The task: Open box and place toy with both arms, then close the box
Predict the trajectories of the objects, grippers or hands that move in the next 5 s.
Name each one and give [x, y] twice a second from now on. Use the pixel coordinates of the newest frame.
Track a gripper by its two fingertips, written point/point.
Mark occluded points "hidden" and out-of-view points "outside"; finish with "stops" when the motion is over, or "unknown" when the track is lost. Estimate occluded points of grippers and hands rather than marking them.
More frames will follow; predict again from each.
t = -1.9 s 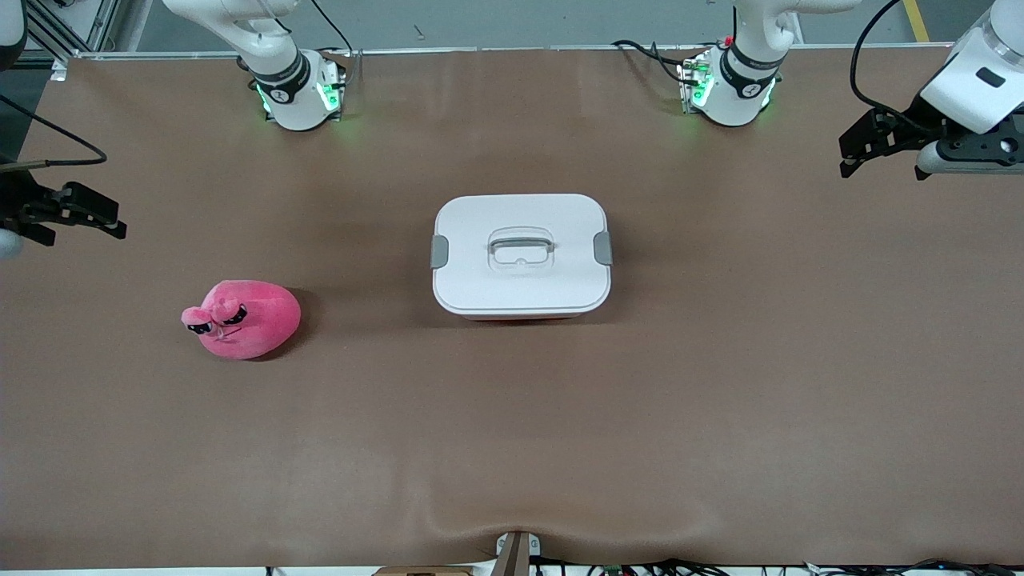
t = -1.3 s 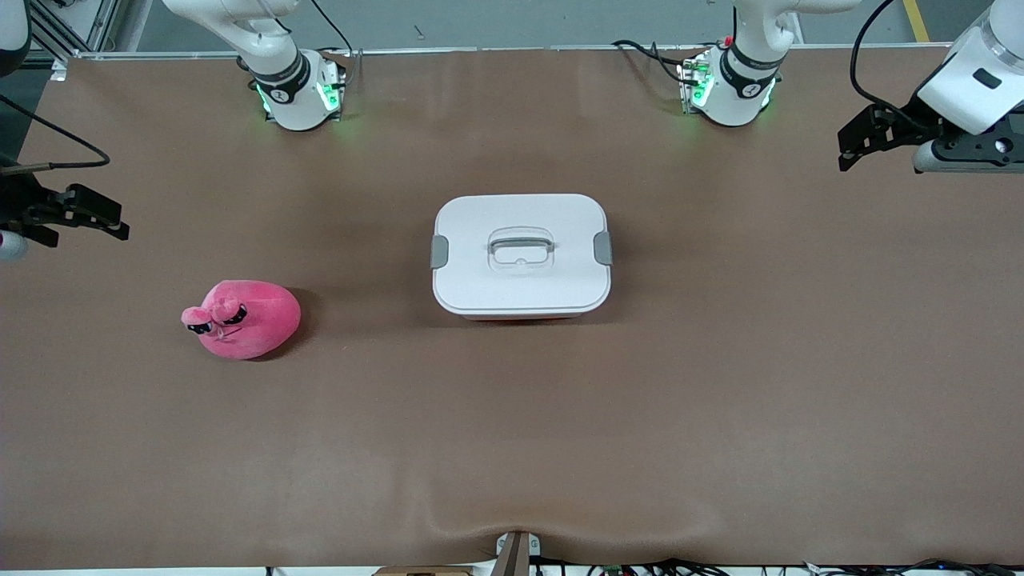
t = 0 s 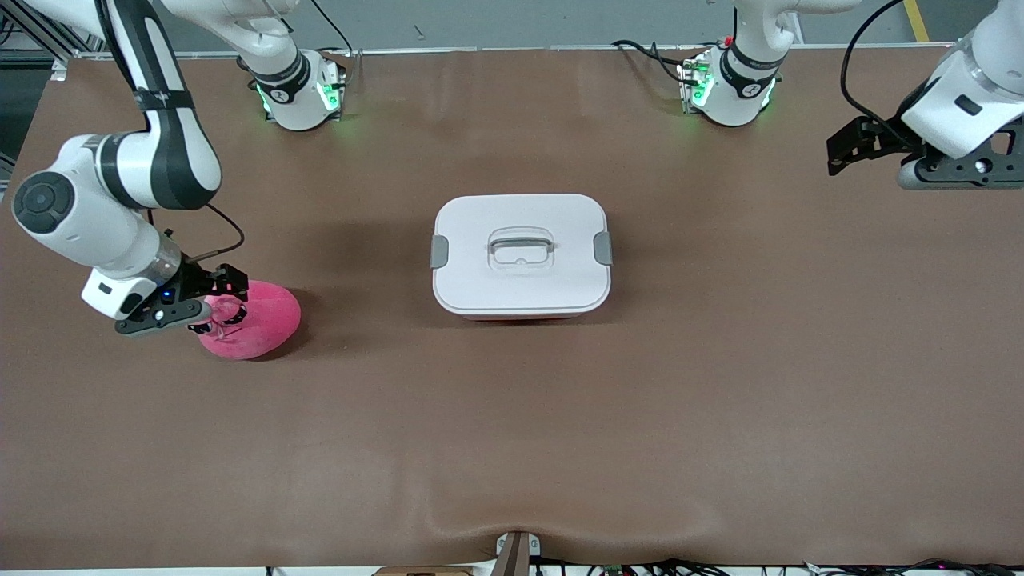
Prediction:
pink plush toy: [245, 318] [247, 319] [244, 318] [219, 295] [207, 288] [225, 284] [258, 278] [293, 275] [347, 267] [364, 260] [375, 251]
white box lid with handle: [522, 254] [522, 254] [522, 254] [522, 254] [522, 254] [522, 254] [522, 254] [522, 254] [522, 257] [523, 256] [560, 254]
robot's left gripper: [840, 158]/[912, 154] [744, 181]/[808, 167] [644, 193]/[689, 164] [576, 214]/[602, 175] [544, 240]/[554, 200] [535, 251]/[538, 216] [527, 249]/[527, 226] [527, 243]/[527, 235] [528, 243]/[528, 240] [528, 244]/[528, 241] [543, 233]/[543, 229]
robot's right gripper: [194, 308]/[242, 296] [216, 308]/[242, 301] [218, 309]/[221, 308] [188, 277]/[191, 276] [169, 263]/[172, 261] [192, 255]/[194, 252] [229, 249]/[231, 245] [268, 242]/[269, 239] [327, 229]/[327, 226] [347, 220]/[347, 217] [347, 219]/[346, 216]

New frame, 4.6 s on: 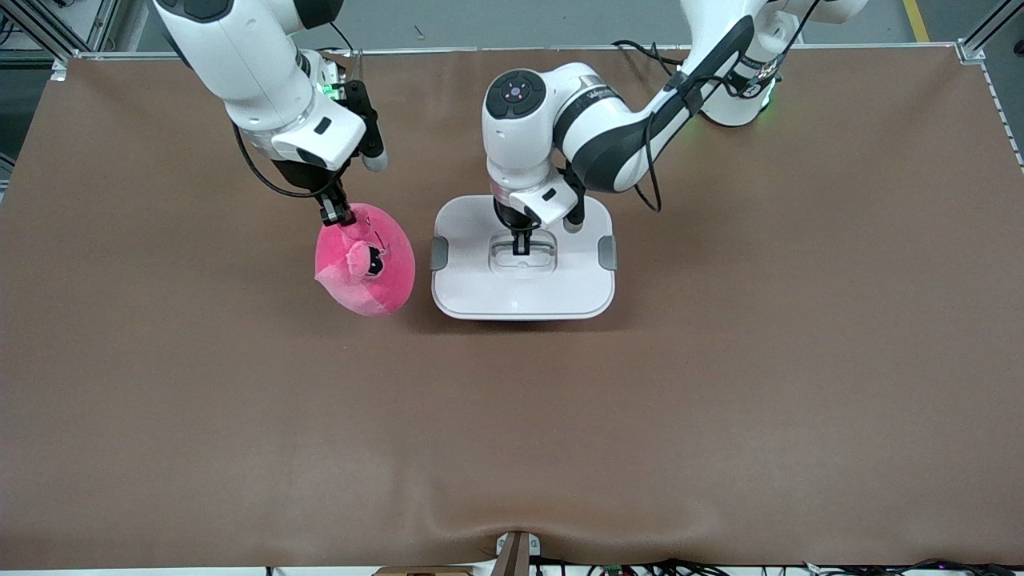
pink plush toy: [365, 259] [378, 249] [391, 239] [443, 225] [464, 235] [472, 240] [484, 251] [534, 264] [534, 264] [534, 264] hidden
white box lid with handle: [523, 256] [571, 254] [619, 251] [694, 245] [737, 234] [758, 224] [745, 217] [723, 212] [644, 214] [589, 227] [560, 240]
robot's left gripper: [529, 242]/[529, 239] [554, 231]/[554, 228] [622, 236]/[622, 232] [704, 229]/[706, 226] [740, 215]/[743, 212] [763, 207]/[766, 204] [750, 201]/[753, 198] [730, 196]/[733, 193] [641, 197]/[643, 193] [579, 217]/[579, 213] [548, 236]/[548, 233]
robot's right gripper: [347, 220]/[346, 217] [347, 217]/[346, 214] [376, 196]/[374, 194] [435, 178]/[434, 175] [454, 197]/[453, 195] [463, 202]/[462, 200] [464, 210]/[460, 198] [421, 214]/[415, 169] [287, 221]/[311, 169] [167, 236]/[221, 196] [100, 233]/[160, 207]

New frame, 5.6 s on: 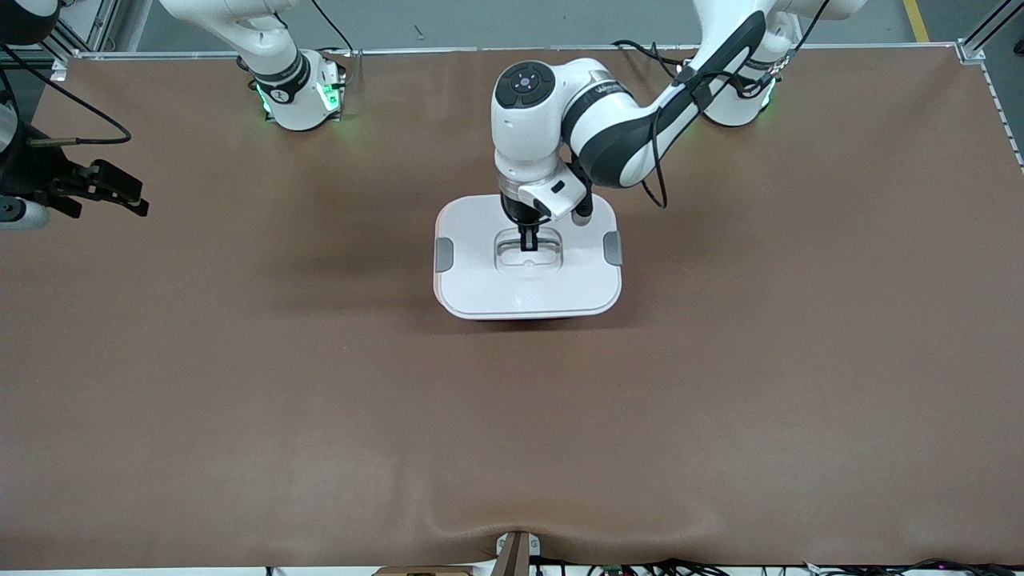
robot's left gripper: [534, 240]/[534, 236] [528, 235]/[527, 232] [527, 235]/[527, 232] [525, 233]/[525, 230] [527, 236]/[526, 233] [527, 237]/[527, 234] [536, 251]/[536, 220] [576, 256]/[585, 207] [661, 261]/[685, 210] [727, 269]/[768, 225] [785, 272]/[840, 236]
robot's right gripper: [82, 210]/[144, 209] [73, 229]/[135, 228] [67, 247]/[129, 245] [63, 251]/[124, 245] [76, 253]/[137, 247] stops

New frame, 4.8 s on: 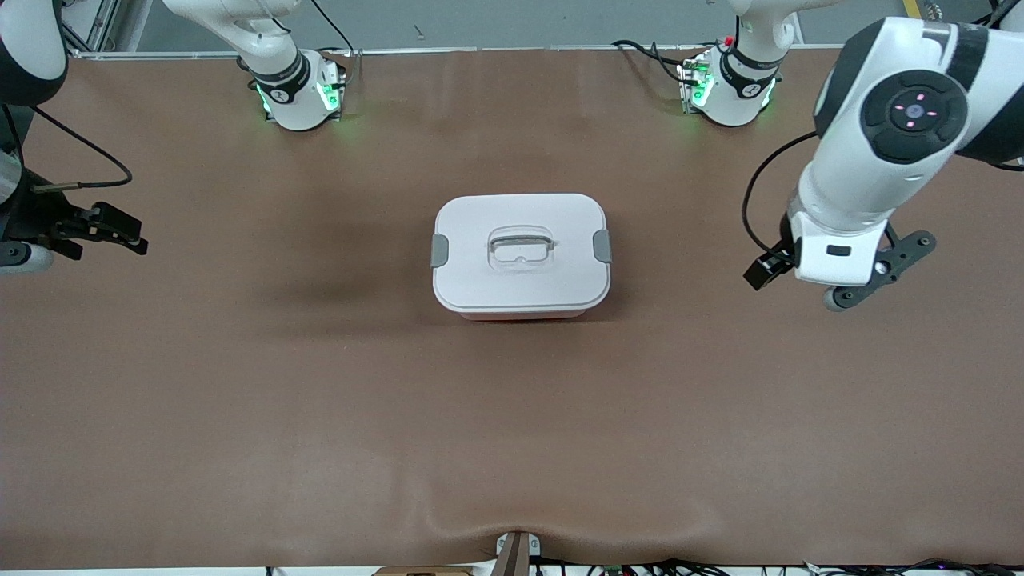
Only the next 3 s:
robot's left gripper: [769, 272]/[819, 232] [803, 270]/[863, 240] [838, 230]/[903, 204] [854, 179]/[924, 161] [837, 150]/[908, 135] [843, 149]/[916, 137] [850, 149]/[925, 144]
robot's right gripper: [83, 251]/[143, 247] [83, 251]/[143, 247] [84, 234]/[145, 232] [69, 220]/[133, 220] stops

